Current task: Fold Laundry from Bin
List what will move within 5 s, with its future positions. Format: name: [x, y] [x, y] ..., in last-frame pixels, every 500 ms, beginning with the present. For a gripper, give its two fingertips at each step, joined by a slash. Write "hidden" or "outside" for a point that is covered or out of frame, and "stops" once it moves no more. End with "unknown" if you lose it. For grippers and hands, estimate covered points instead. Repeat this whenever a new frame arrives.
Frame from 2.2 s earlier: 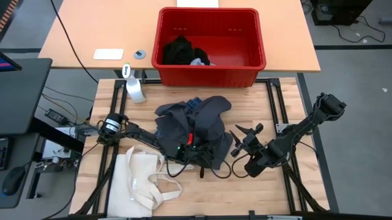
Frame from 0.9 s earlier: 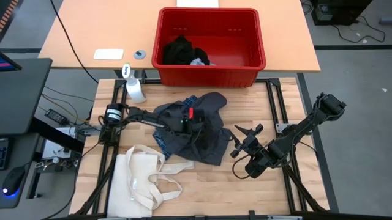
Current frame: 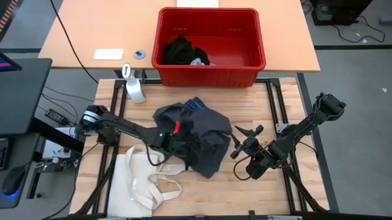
dark gray shorts: [195, 136] [195, 135] [194, 135] [194, 135] [194, 135] [194, 135] [194, 135] [192, 135] [191, 135] [190, 136] [185, 137]
robot's left gripper: [201, 138]/[201, 139] [193, 131]/[194, 133] [198, 130]/[199, 140] [213, 137]/[213, 146] [219, 132]/[217, 139] [220, 132]/[220, 133] [222, 116]/[222, 116] [192, 113]/[193, 114] [171, 110]/[171, 110] [164, 112]/[165, 113] [148, 115]/[151, 117]
robot's right gripper: [229, 131]/[235, 126] [226, 138]/[231, 132] [225, 140]/[230, 134] [232, 133]/[238, 128] [233, 136]/[239, 130] [233, 136]/[239, 130] [234, 138]/[239, 132] [234, 138]/[239, 132] [233, 137]/[238, 131] [226, 143]/[230, 136] [226, 142]/[230, 135]

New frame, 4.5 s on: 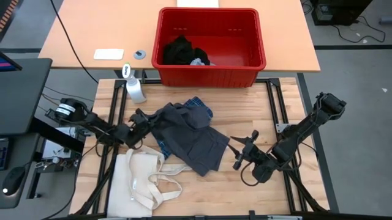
robot's left gripper: [164, 112]/[165, 113] [148, 115]/[151, 117] [148, 116]/[158, 126] [181, 144]/[183, 157] [192, 163]/[187, 173] [199, 158]/[194, 168] [200, 162]/[200, 163] [209, 144]/[209, 145] [210, 139]/[210, 140] [210, 137]/[210, 138] [216, 135]/[216, 136]
robot's right gripper: [226, 143]/[230, 136] [226, 142]/[230, 135] [220, 144]/[223, 137] [217, 152]/[219, 145] [215, 152]/[218, 145] [216, 155]/[218, 148] [218, 157]/[220, 150] [220, 154]/[222, 148] [218, 162]/[219, 155] [218, 158]/[219, 155] [215, 174]/[215, 173]

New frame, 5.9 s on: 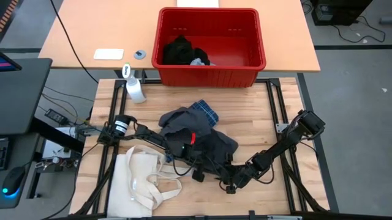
dark gray shorts: [197, 140] [197, 140] [197, 140] [197, 140] [198, 138] [199, 137] [199, 138] [200, 138] [197, 136] [191, 133] [195, 136]
robot's left gripper: [214, 163]/[214, 164] [215, 161]/[213, 166] [215, 161]/[213, 167] [215, 161]/[213, 167] [213, 161]/[211, 168] [217, 168]/[214, 175] [210, 142]/[208, 151] [209, 132]/[208, 140] [194, 110]/[194, 117] [173, 88]/[175, 96] [193, 128]/[192, 135]
robot's right gripper: [214, 179]/[214, 171] [230, 161]/[232, 154] [238, 150]/[241, 143] [229, 143]/[233, 136] [237, 136]/[240, 134] [238, 138]/[241, 136] [241, 147]/[245, 143] [225, 145]/[228, 139] [224, 150]/[227, 145] [227, 154]/[230, 148] [227, 153]/[230, 148]

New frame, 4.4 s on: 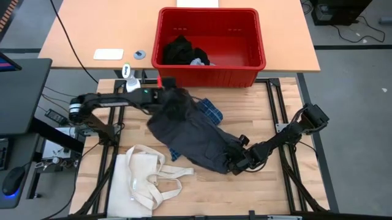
dark gray shorts: [192, 134] [194, 136] [195, 137] [194, 136] [194, 136] [194, 136] [189, 130] [185, 129] [183, 129] [182, 130] [180, 126]
blue plaid folded garment: [190, 129] [192, 129] [192, 130] [192, 130] [192, 129] [192, 129] [188, 126] [185, 125] [183, 126] [183, 126] [189, 133]
robot's left gripper: [178, 90]/[179, 98] [190, 117]/[190, 125] [211, 158]/[209, 165] [223, 167]/[219, 178] [228, 164]/[225, 175] [223, 165]/[222, 167] [212, 159]/[212, 160] [206, 156]/[206, 157] [201, 156]/[201, 157] [200, 156]/[200, 157] [193, 150]/[193, 151]
robot's right gripper: [226, 153]/[230, 148] [227, 154]/[230, 148] [226, 149]/[229, 144] [232, 144]/[236, 139] [233, 145]/[237, 139] [234, 148]/[237, 141] [224, 162]/[226, 157] [217, 170]/[221, 160] [212, 162]/[216, 149] [213, 153]/[216, 145] [208, 142]/[209, 141]

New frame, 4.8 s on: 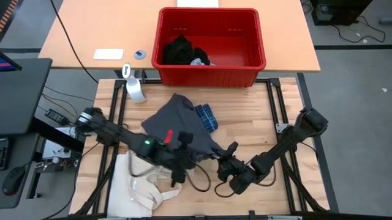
dark gray shorts: [180, 130] [181, 120] [188, 112] [195, 149] [200, 174] [198, 158] [200, 134] [200, 125] [199, 120] [199, 115] [197, 115]
blue plaid folded garment: [183, 127] [197, 141] [200, 144] [200, 144] [200, 144] [200, 144] [200, 144] [199, 141] [197, 137] [196, 133] [195, 131]
robot's left gripper: [197, 155]/[197, 156] [176, 120]/[176, 122] [168, 91]/[168, 93] [180, 140]/[180, 142] [176, 173]/[175, 175] [189, 141]/[188, 144] [192, 95]/[192, 97] [190, 68]/[191, 70] [188, 77]/[189, 78] [186, 74]/[187, 75] [188, 77]/[188, 78]
robot's right gripper: [211, 150]/[211, 149] [204, 118]/[204, 117] [210, 91]/[211, 89] [222, 144]/[223, 143] [230, 185]/[230, 183] [226, 157]/[227, 156] [220, 118]/[221, 117] [229, 81]/[229, 80] [224, 83]/[225, 82] [231, 90]/[236, 81] [207, 118]/[210, 110]

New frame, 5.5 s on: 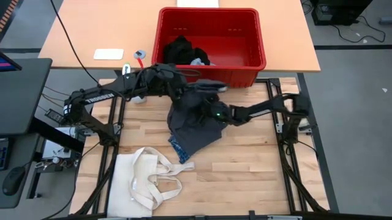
dark gray shorts: [195, 117] [189, 115] [189, 115] [190, 110] [190, 113] stops
blue plaid folded garment: [194, 131] [190, 128] [190, 126] [191, 121] stops
robot's left gripper: [192, 87]/[192, 88] [191, 92]/[192, 93] [188, 98]/[189, 99] [193, 101]/[193, 102] [194, 101]/[194, 102] [204, 115]/[204, 116] [202, 134]/[202, 139] [196, 129]/[196, 143] [182, 116]/[182, 128] [175, 104]/[177, 116] [174, 66]/[177, 73]
robot's right gripper: [192, 108]/[196, 102] [174, 109]/[178, 102] [190, 116]/[193, 109] [187, 102]/[191, 96] [202, 114]/[205, 108] [218, 125]/[222, 118] [219, 127]/[223, 120] [219, 126]/[223, 119] [211, 128]/[214, 121] [209, 115]/[212, 107] [210, 66]/[215, 60]

